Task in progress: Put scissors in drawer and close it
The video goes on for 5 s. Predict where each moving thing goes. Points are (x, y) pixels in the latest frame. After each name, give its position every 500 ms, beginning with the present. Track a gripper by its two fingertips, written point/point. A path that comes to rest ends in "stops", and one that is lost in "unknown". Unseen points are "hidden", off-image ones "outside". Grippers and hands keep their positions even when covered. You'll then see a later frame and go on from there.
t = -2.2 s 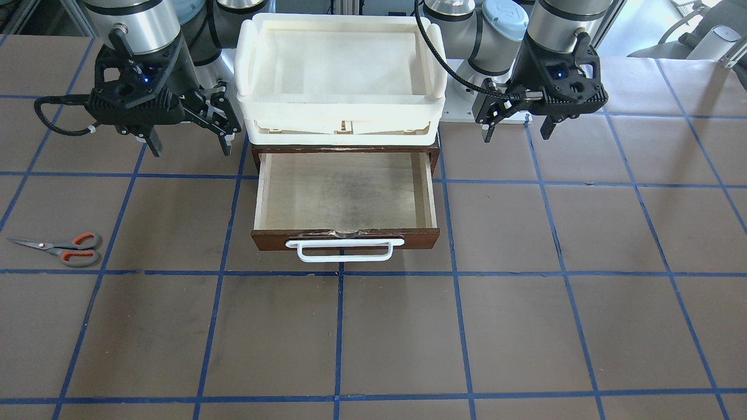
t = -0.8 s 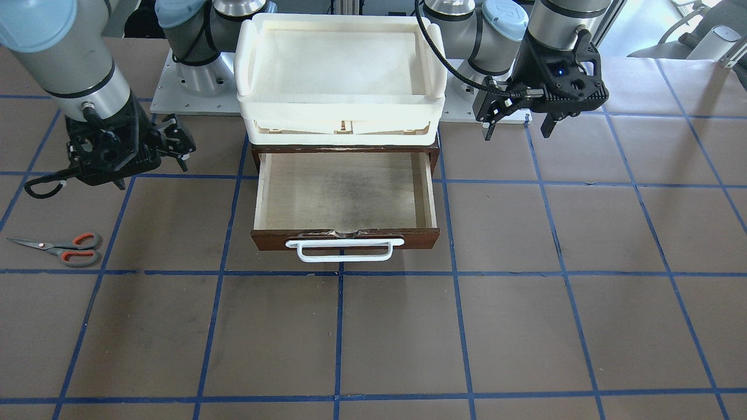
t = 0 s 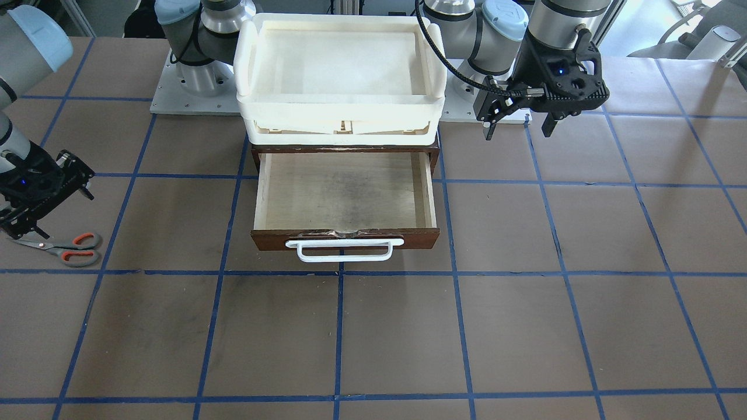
robot's right gripper: (100, 196)/(61, 231) (62, 220)/(36, 258) (69, 220)/(55, 258) (70, 224)/(59, 260) (71, 231)/(63, 257) (69, 236)/(65, 252) (69, 237)/(65, 251) (67, 237)/(63, 250) (51, 232)/(51, 234) (57, 230)/(56, 237) (69, 227)/(63, 259)

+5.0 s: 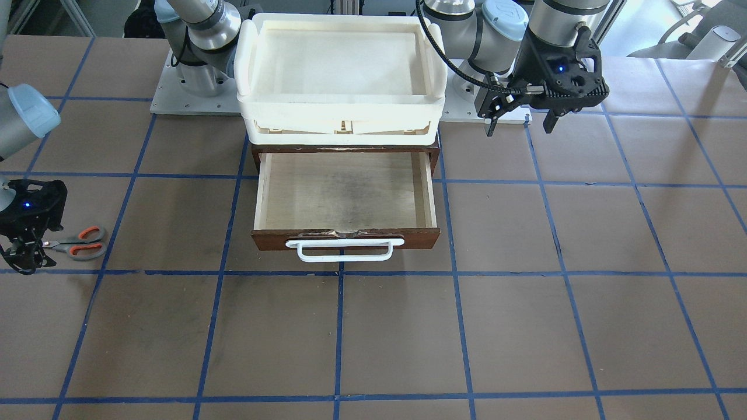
scissors with orange and grey handles: (68, 244) (69, 242) (71, 240) (70, 238) (64, 233) (57, 227) (77, 220) (119, 210) (213, 198) (331, 185) (349, 191)
robot's right gripper: (69, 227)/(63, 259) (74, 218)/(69, 250) (80, 216)/(75, 246) (81, 221)/(78, 241) (78, 224)/(76, 238) (64, 223)/(61, 238) (72, 213)/(67, 229) (137, 204)/(133, 222) (252, 187)/(248, 204) (333, 181)/(332, 197) (358, 189)/(357, 205)

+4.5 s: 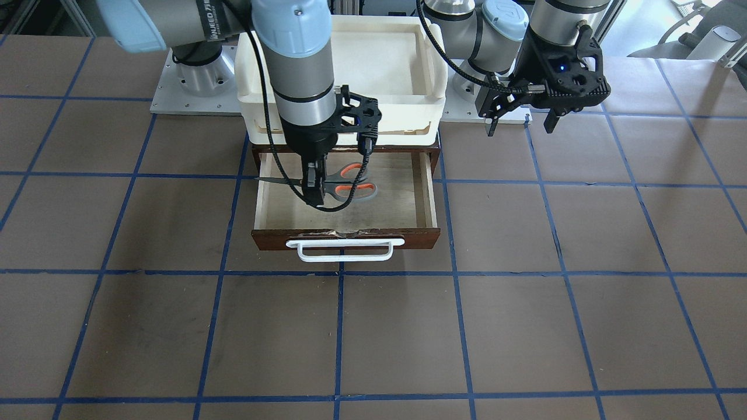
scissors with orange and grey handles: (330, 184) (349, 190) (365, 197) (363, 211) stops
robot's left gripper: (546, 128)/(492, 132) (546, 128)/(492, 131) (545, 128)/(491, 132) (545, 128)/(491, 131) (547, 130)/(492, 131) (557, 128)/(500, 128) (566, 136)/(509, 137) (564, 161)/(507, 162) (524, 200)/(466, 202) (464, 249)/(408, 251) (425, 284)/(372, 284)
robot's right gripper: (331, 180)/(330, 197) (357, 189)/(357, 204) (359, 190)/(359, 206) (358, 183)/(358, 212) (359, 179)/(356, 219) (338, 178)/(314, 218) (270, 154)/(216, 182) (207, 133)/(139, 144) (206, 123)/(140, 124) (202, 116)/(136, 115) (201, 116)/(135, 114)

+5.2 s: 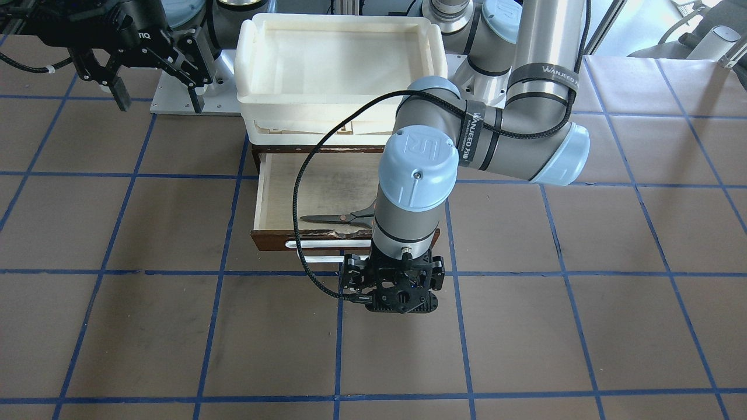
scissors with orange and grey handles: (363, 216) (363, 216) (363, 216) (363, 216) (363, 216) (363, 211) (363, 207) (363, 203) (363, 197) (363, 190) (363, 183)
wooden drawer with white handle: (345, 202) (345, 202) (345, 202) (345, 202) (345, 202) (345, 197) (345, 193) (345, 189) (345, 183) (345, 177) (345, 171)
robot's left gripper: (417, 290)/(365, 290) (408, 289)/(359, 289) (405, 278)/(358, 278) (401, 268)/(355, 271) (402, 261)/(357, 266) (403, 251)/(358, 258) (402, 244)/(357, 253) (403, 237)/(358, 246) (404, 230)/(360, 241) (406, 221)/(363, 232) (409, 211)/(365, 222)

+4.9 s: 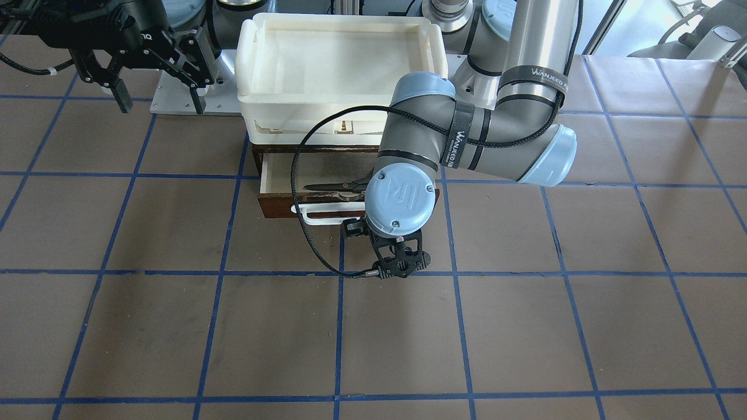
wooden drawer with white handle: (345, 173) (345, 166) (345, 159) (345, 154) (345, 150) (345, 146) stops
robot's left gripper: (408, 213)/(365, 224) (409, 205)/(366, 216) (410, 193)/(367, 205) (410, 183)/(367, 196) (411, 177)/(369, 190) (411, 175)/(369, 187) (411, 173)/(369, 185) (409, 171)/(368, 183) (413, 178)/(370, 191) (425, 186)/(375, 197) (497, 189)/(440, 195)

